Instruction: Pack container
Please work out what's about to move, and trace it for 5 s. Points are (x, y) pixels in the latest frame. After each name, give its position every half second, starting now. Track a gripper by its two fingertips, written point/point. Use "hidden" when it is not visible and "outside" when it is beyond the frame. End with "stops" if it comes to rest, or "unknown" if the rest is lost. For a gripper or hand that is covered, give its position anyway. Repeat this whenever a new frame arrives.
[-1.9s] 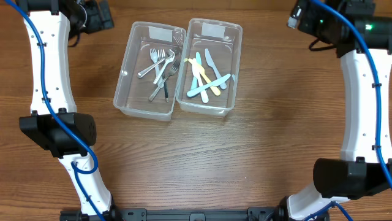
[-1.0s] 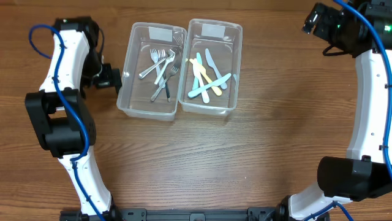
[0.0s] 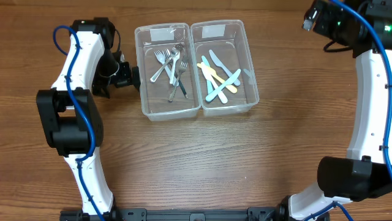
robot's left gripper: (111, 96)/(139, 89) (69, 24)/(108, 15) (3, 37)/(54, 16) (6, 41)/(56, 21) stops
robot's right gripper: (306, 12)/(338, 23) outside (351, 41)/outside (345, 36)/outside (337, 47)/(389, 40) (334, 46)/(386, 39) (283, 108)/(321, 98) (271, 124)/(305, 116) (272, 122)/(304, 118) (268, 124)/(300, 119) (268, 124)/(300, 119)

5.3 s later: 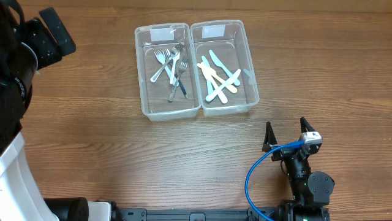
robot's left gripper: (5, 42)/(56, 22) (2, 37)/(52, 15) (43, 78)/(79, 60) (69, 126)/(97, 110) (75, 134)/(102, 120) (69, 130)/(103, 120) stops

